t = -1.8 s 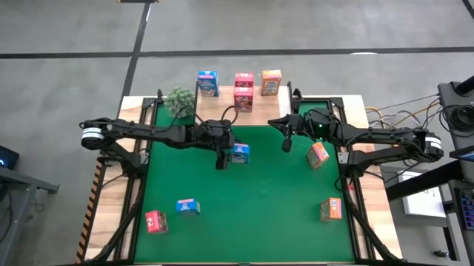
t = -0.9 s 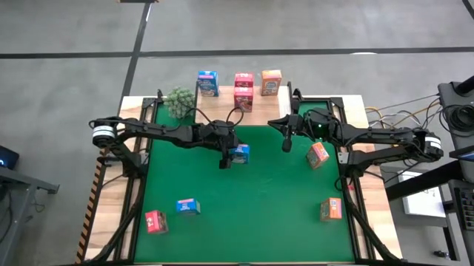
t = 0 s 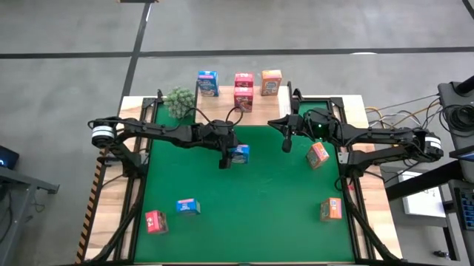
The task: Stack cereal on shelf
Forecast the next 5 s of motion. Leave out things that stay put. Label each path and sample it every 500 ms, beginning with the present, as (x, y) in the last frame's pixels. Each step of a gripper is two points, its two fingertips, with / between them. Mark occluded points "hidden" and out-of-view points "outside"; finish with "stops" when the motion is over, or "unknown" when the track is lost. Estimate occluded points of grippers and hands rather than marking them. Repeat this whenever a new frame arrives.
blue cereal box: (239, 153) (226, 147) (217, 131) (210, 108) (208, 95) stops
robot's left gripper: (243, 145)/(243, 153) (230, 141)/(230, 149) (217, 116)/(217, 125) (205, 89)/(206, 98) (210, 87)/(211, 96) (210, 89)/(211, 98) (210, 89)/(210, 97) (209, 86)/(210, 98) (203, 80)/(205, 93) (192, 83)/(193, 91) (195, 87)/(195, 88)

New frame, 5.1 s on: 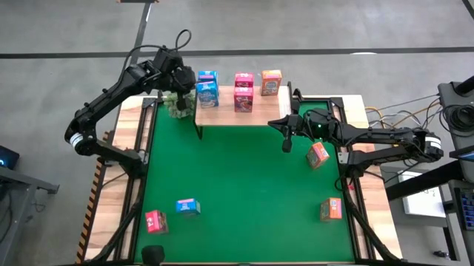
robot's left gripper: (195, 87)/(195, 87) (193, 88)/(193, 88) (197, 87)/(197, 87) (196, 88)/(196, 88) (193, 93)/(193, 93) (200, 132)/(200, 132) (195, 174)/(195, 176) (183, 193)/(187, 206) (183, 196)/(186, 211) (185, 199)/(186, 210) (185, 201)/(186, 209)

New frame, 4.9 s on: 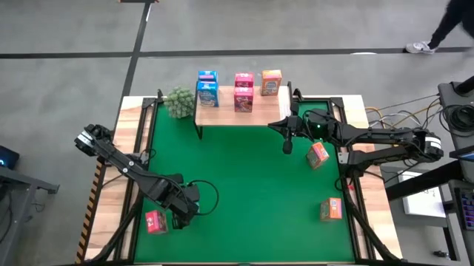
blue cereal box: (188, 207) (198, 198) (208, 178) (213, 142) (212, 118) (210, 112) (209, 107) stops
robot's left gripper: (185, 201)/(186, 209) (189, 197)/(190, 204) (202, 171)/(201, 179) (209, 135)/(208, 142) (205, 106)/(205, 113) (201, 101)/(202, 108) (202, 103)/(203, 110) (203, 102)/(204, 112) (203, 95)/(204, 105) (203, 98)/(204, 108) (200, 118)/(200, 123)

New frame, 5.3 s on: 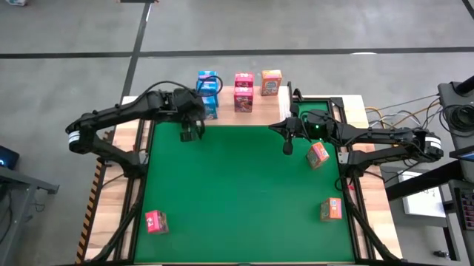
robot's left gripper: (197, 116)/(197, 118) (199, 109)/(199, 111) (201, 114)/(201, 116) (187, 99)/(188, 101) (192, 101)/(192, 102) (195, 105)/(195, 106) (196, 106)/(196, 106) (195, 102)/(195, 102) (202, 116)/(202, 116) (201, 109)/(201, 109) (200, 107)/(200, 107)

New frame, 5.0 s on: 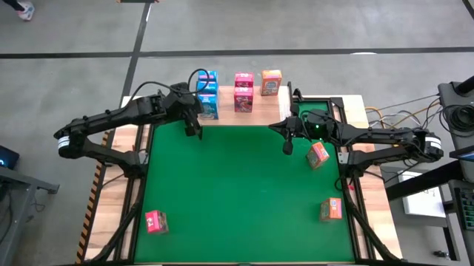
orange cereal box: (318, 155) (318, 155) (318, 155) (318, 155) (318, 155) (318, 155) (318, 155) (318, 155) (316, 150) (307, 121) (285, 104)
robot's left gripper: (200, 107)/(200, 107) (209, 118)/(209, 118) (211, 122)/(211, 122) (208, 111)/(208, 111) (212, 113)/(212, 113) (207, 112)/(207, 112) stops
robot's right gripper: (268, 126)/(268, 126) (268, 125)/(268, 125) (269, 123)/(269, 123) (290, 130)/(290, 130) (317, 146)/(318, 146) (315, 152)/(324, 149) (309, 153)/(322, 147) (312, 155)/(320, 151) (314, 152)/(320, 149) (308, 119)/(314, 117) (290, 101)/(296, 98)

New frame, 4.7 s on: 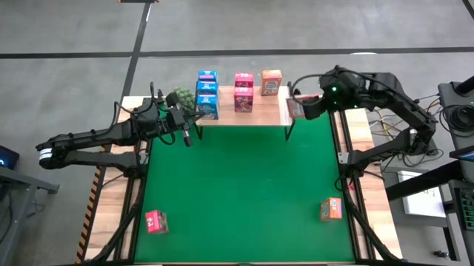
orange cereal box: (301, 107) (274, 103) (273, 100) stops
robot's right gripper: (306, 107)/(312, 105) (280, 103)/(284, 98) (271, 105)/(272, 99) (272, 100)/(274, 89) (272, 95)/(276, 83) (268, 113)/(270, 106) (279, 100)/(279, 100) (282, 99)/(282, 99) (273, 100)/(273, 100) (273, 102)/(273, 102) (280, 104)/(280, 104)

